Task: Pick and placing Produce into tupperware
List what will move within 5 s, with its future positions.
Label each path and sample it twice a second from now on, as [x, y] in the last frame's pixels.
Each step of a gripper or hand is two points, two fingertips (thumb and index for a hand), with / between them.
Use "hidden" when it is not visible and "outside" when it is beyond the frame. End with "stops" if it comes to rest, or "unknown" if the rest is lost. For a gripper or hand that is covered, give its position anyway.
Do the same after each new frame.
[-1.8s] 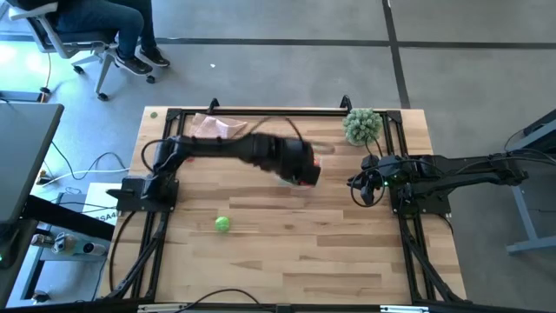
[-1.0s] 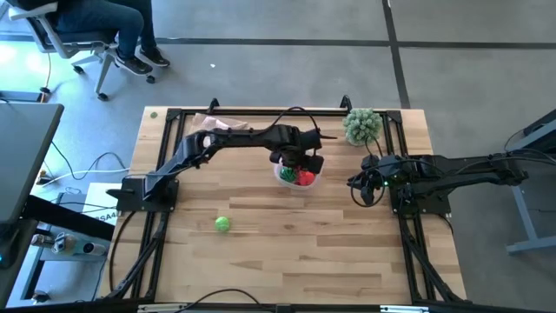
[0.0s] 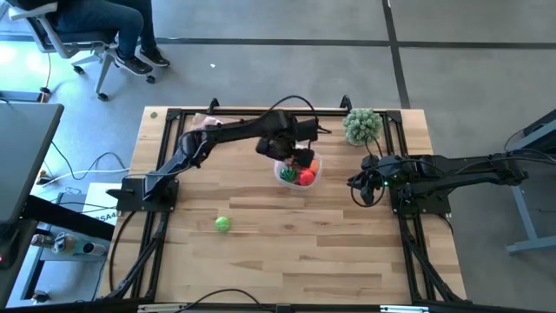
robot's left gripper: [280, 161]/[293, 165] [259, 189]/[270, 195] [225, 199]/[237, 203] [212, 209]/[223, 214] [214, 210]/[219, 223] [219, 213]/[224, 227] [219, 213]/[225, 234] [220, 216]/[225, 237] [221, 217]/[225, 236] stops

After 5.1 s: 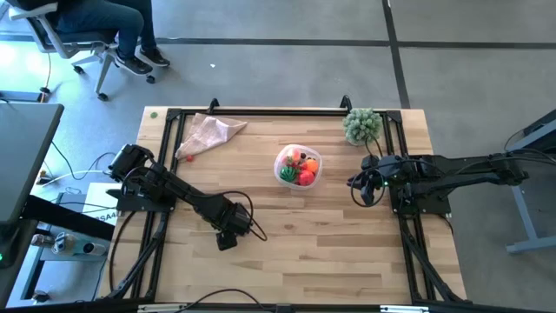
robot's left gripper: [223, 219]/[226, 232] [227, 210]/[232, 224] [263, 182]/[269, 196] [288, 161]/[296, 172] [293, 156]/[302, 165] [294, 158]/[303, 167] [292, 157]/[303, 166] [288, 154]/[302, 164] [264, 151]/[284, 151] [264, 160]/[282, 157] [235, 149]/[252, 147]

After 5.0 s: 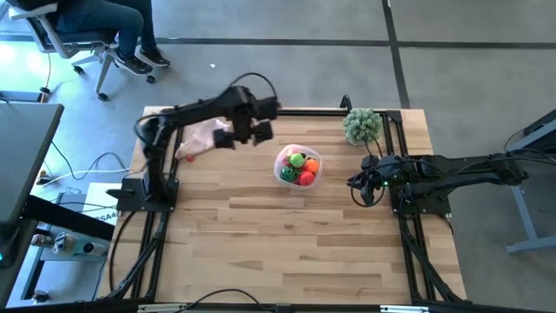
robot's left gripper: [235, 149]/[252, 147] [211, 155]/[222, 145] [224, 163]/[231, 150] [223, 163]/[229, 150] [204, 165]/[205, 153] [197, 168]/[199, 156] [203, 168]/[201, 157] [214, 158]/[219, 144] [221, 169]/[219, 155] [199, 180]/[195, 167] [200, 177]/[195, 165]

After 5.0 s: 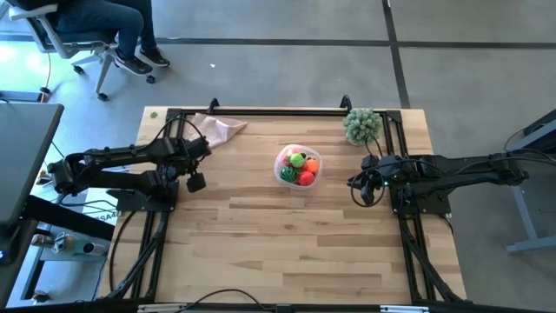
robot's left gripper: [200, 177]/[195, 165] [203, 163]/[195, 152] [199, 165]/[191, 155] [195, 168]/[186, 159] [199, 168]/[190, 160] [194, 166]/[186, 157] [193, 164]/[185, 156] [190, 167]/[184, 160] stops

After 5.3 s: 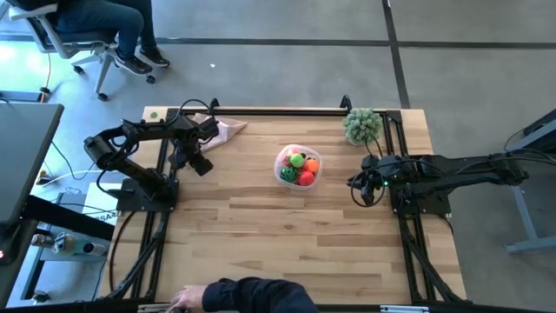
small red berry: hidden hidden hidden hidden hidden hidden hidden [228, 160] [224, 165] stops
human hand: [180, 311]/[168, 310] [177, 311]/[163, 311] [175, 311]/[160, 311] [175, 311]/[160, 311] [181, 311]/[168, 309] [192, 311]/[181, 306] outside outside outside outside outside
robot's left gripper: [194, 165]/[191, 160] [194, 165]/[190, 161] [194, 165]/[191, 161] [197, 165]/[193, 161] [199, 163]/[195, 159] [214, 153]/[211, 148] [225, 156]/[225, 150] [226, 163]/[230, 158] [214, 171]/[219, 167] [215, 172]/[219, 168] [220, 172]/[225, 168]

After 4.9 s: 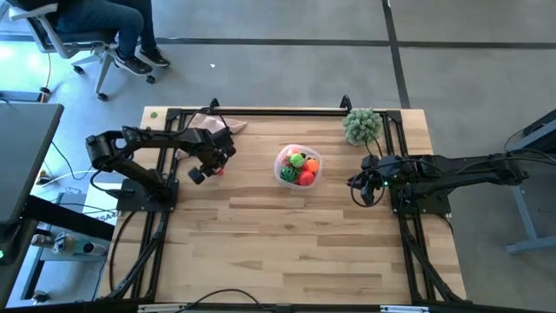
small red berry: [220, 172] [246, 156] [266, 154] [279, 161] [284, 164] stops
robot's left gripper: [217, 174]/[222, 170] [239, 156]/[244, 152] [278, 151]/[284, 150] [279, 163]/[285, 162] [279, 162]/[286, 161] [279, 162]/[289, 160] [268, 142]/[277, 141] [249, 116]/[253, 115] [232, 112]/[233, 112] [250, 113]/[251, 113] [262, 121]/[264, 122]

